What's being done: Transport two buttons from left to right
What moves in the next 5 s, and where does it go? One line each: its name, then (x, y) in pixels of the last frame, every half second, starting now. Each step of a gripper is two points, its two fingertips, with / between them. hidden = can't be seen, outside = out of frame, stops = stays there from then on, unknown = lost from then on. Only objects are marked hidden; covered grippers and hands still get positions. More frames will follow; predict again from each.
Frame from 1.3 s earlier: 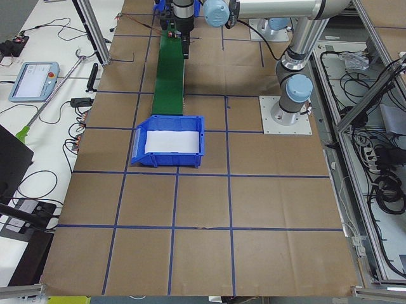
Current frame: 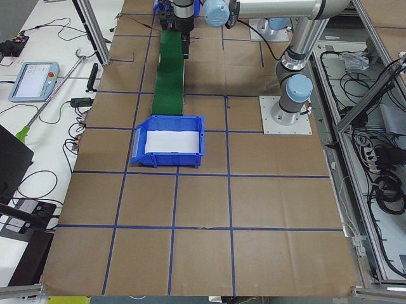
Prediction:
robot's right gripper: (177, 30)/(178, 26) (174, 15)/(175, 11) outside outside outside (173, 1)/outside (173, 2)/outside outside outside outside outside

